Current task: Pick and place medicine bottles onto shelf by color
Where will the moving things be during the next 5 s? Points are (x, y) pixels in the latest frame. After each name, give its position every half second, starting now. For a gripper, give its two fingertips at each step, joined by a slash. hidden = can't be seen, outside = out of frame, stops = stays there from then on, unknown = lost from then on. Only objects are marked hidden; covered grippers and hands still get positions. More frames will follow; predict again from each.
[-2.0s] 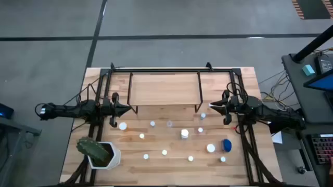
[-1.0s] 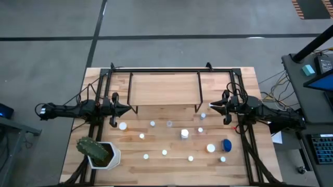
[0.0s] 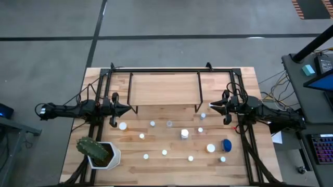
robot's left gripper: (132, 109)/(132, 109) (132, 109)/(132, 109) (132, 109)/(132, 109) (132, 109)/(132, 109) (121, 99)/(121, 99) (100, 84)/(100, 84) (127, 106)/(127, 106) (126, 119)/(126, 119) (120, 127)/(125, 128) (118, 126)/(127, 128) (118, 125)/(127, 126)
robot's right gripper: (209, 107)/(209, 105) (209, 107)/(209, 105) (209, 107)/(209, 105) (209, 108)/(209, 107) (213, 99)/(212, 98) (220, 90)/(219, 89) (226, 87)/(225, 85) (223, 88)/(222, 87) stops

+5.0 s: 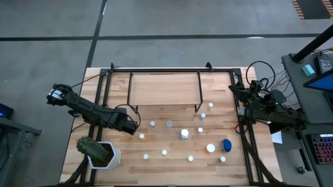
large orange pill bottle: hidden hidden hidden hidden (133, 146) (145, 127) hidden hidden hidden hidden hidden
robot's left gripper: (118, 125)/(127, 126) (120, 126)/(128, 127) (123, 127)/(129, 128) (125, 129)/(131, 131) (124, 141)/(129, 145) (142, 119)/(147, 123) (143, 92)/(149, 97) (135, 75)/(140, 80) (134, 78)/(139, 83) (134, 75)/(140, 82) (151, 77)/(157, 84)

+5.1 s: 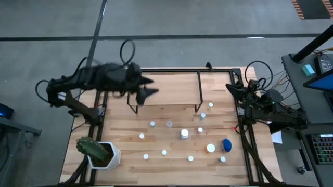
square white medicine bottle: (185, 135) (185, 135) (185, 135) (185, 135) hidden hidden hidden hidden hidden hidden (180, 123)
robot's left gripper: (155, 83)/(159, 92) (159, 107)/(160, 118) (157, 112)/(158, 124) (155, 113)/(155, 125) (147, 105)/(145, 117) (140, 100)/(137, 112) stops
robot's right gripper: (220, 87)/(219, 86) (215, 83)/(215, 82) (211, 92)/(210, 90) (198, 118)/(197, 116) (199, 131)/(200, 130) (191, 136)/(199, 134) (182, 132)/(192, 129) (180, 133)/(189, 130) (178, 134)/(184, 132) (178, 135)/(183, 133) (180, 124)/(180, 117)

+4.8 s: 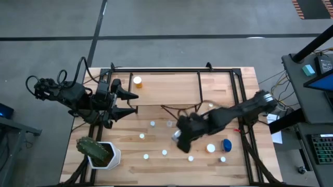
square white medicine bottle: (177, 136) (184, 102) (187, 80) (187, 77) stops
robot's left gripper: (139, 97)/(137, 110) (141, 97)/(138, 109) (145, 95)/(144, 107) (142, 90)/(142, 102) (141, 90)/(142, 101) (141, 90)/(142, 101) (141, 90)/(142, 101) (141, 90)/(142, 101) (150, 101)/(150, 111) (156, 145)/(162, 148) (150, 136)/(159, 136)
robot's right gripper: (178, 136)/(180, 131) (187, 99)/(186, 92) (189, 80)/(187, 75) (188, 80)/(186, 74) (187, 80)/(185, 72) (188, 87)/(188, 84) (189, 83)/(189, 83) (190, 79)/(190, 79) (182, 89)/(182, 89) (185, 94)/(185, 94) (202, 96)/(202, 96)

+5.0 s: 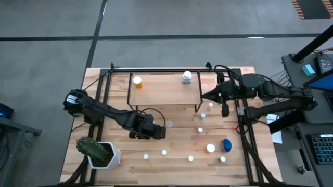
robot's left gripper: (150, 136)/(159, 136) (137, 135)/(146, 137) (137, 134)/(145, 136) (140, 136)/(144, 137) (154, 141)/(158, 143) (155, 113)/(158, 115) (147, 85)/(149, 88) (144, 88)/(146, 90) (144, 91)/(146, 93) (143, 92)/(146, 95) (144, 91)/(148, 96)
robot's right gripper: (202, 96)/(202, 96) (201, 98)/(201, 98) (201, 98)/(201, 98) (201, 99)/(201, 99) (202, 99)/(202, 99) (201, 97)/(201, 97) (196, 97)/(196, 97) (195, 97)/(195, 97) (195, 97)/(195, 97) (195, 97)/(195, 97) (198, 102)/(198, 102)

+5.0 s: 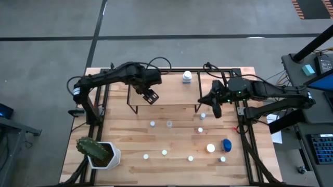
small white-capped bottle: (200, 130) (200, 130) hidden hidden hidden hidden (182, 112) hidden hidden hidden hidden
robot's left gripper: (144, 91)/(148, 96) (154, 103)/(156, 110) (148, 109)/(148, 118) (145, 106)/(146, 115) (146, 105)/(146, 114) (145, 105)/(146, 113) (144, 104)/(145, 113) (144, 107)/(145, 116) stops
robot's right gripper: (198, 102)/(198, 102) (196, 132)/(196, 132) (205, 132)/(206, 132) (196, 132)/(204, 131) (197, 132)/(201, 131) (195, 133)/(198, 132) (183, 105)/(186, 103) (183, 92)/(186, 90) (171, 88)/(174, 86) (166, 87)/(168, 84) (167, 87)/(170, 85)

